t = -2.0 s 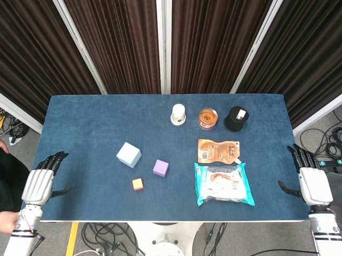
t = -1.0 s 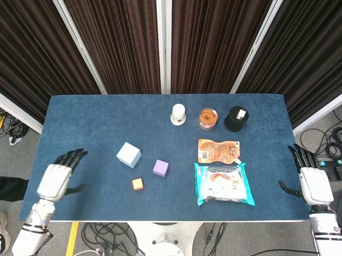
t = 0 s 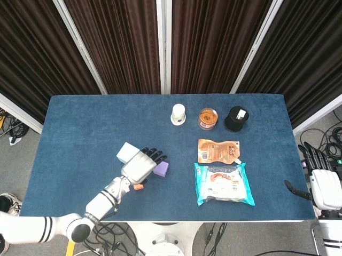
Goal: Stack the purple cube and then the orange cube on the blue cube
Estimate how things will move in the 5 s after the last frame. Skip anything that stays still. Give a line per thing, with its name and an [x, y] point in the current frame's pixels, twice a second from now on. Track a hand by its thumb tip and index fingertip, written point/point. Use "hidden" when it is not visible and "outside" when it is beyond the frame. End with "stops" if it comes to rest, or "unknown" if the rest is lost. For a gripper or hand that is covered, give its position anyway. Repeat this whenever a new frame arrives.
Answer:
purple cube: [161, 168] [161, 168] [161, 168] [161, 168] [163, 168] [161, 163] [152, 155] [136, 152] [129, 151] stops
left robot hand: [148, 181]/[167, 157] [158, 175]/[174, 158] [159, 175]/[171, 160] [158, 174]/[170, 159] [160, 174]/[171, 159] [155, 167]/[167, 152] [143, 160]/[157, 143] [128, 156]/[142, 143] [121, 155]/[136, 142] [121, 156]/[136, 143] [118, 155]/[133, 141]
right robot hand: [285, 181]/[298, 145] [288, 181]/[302, 145] [289, 181]/[303, 145] [289, 180]/[304, 144] [289, 180]/[304, 144] [288, 179]/[302, 144] [285, 178]/[299, 143] [285, 174]/[298, 141] stops

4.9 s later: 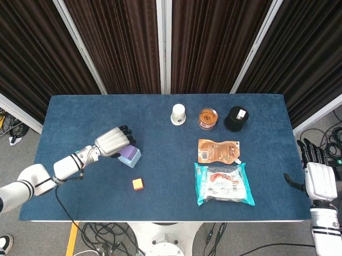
orange cube: [138, 184] [138, 184] [138, 184] [138, 184] [138, 184] [138, 184] [138, 184] [138, 184] [138, 184] [137, 183] [120, 178]
left robot hand: [120, 155]/[135, 142] [108, 154]/[127, 135] [91, 160]/[108, 139] [91, 180]/[99, 160] [114, 195]/[121, 177] [124, 193]/[128, 174] [131, 194]/[134, 174] [136, 194]/[139, 174] [139, 193]/[142, 174] [137, 189]/[139, 176] [119, 186]/[122, 170]
human hand on the left: outside outside outside outside outside outside outside [9, 133]/[8, 137] [7, 144]/[4, 149] outside outside

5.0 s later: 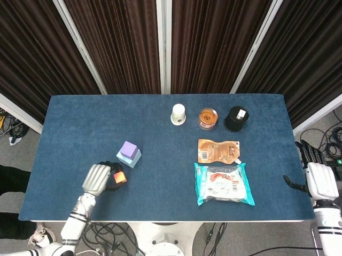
orange cube: [120, 178] [103, 161] [109, 151] [131, 157] [134, 152] [130, 148] stops
left robot hand: [119, 186]/[122, 170] [103, 168]/[108, 154] [108, 158]/[115, 145] [129, 162]/[138, 152] [132, 157]/[142, 148] [129, 153]/[137, 143] [127, 152]/[135, 142] stops
right robot hand: [284, 175]/[296, 142] [282, 174]/[293, 141] [279, 172]/[289, 139] [273, 169]/[280, 136] [271, 168]/[278, 134] [270, 167]/[277, 134] [267, 168]/[274, 134] stops
human hand on the left: outside [12, 126]/[11, 132] [10, 133]/[9, 139] outside outside [10, 127]/[9, 132] [8, 136]/[7, 142] [4, 148]/[2, 153] [6, 138]/[5, 143] [9, 123]/[7, 128] [7, 137]/[2, 143]

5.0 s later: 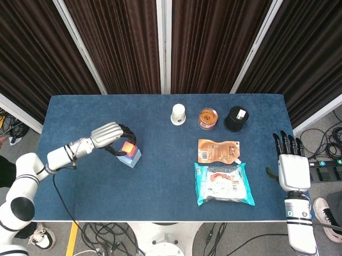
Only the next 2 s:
left robot hand: [126, 154]/[134, 145] [123, 154]/[139, 138] [101, 161]/[109, 140] [79, 167]/[79, 142] [56, 174]/[49, 143]
right robot hand: [266, 167]/[274, 133] [269, 168]/[277, 134] [274, 169]/[283, 136] [279, 170]/[289, 137] [285, 171]/[294, 138]

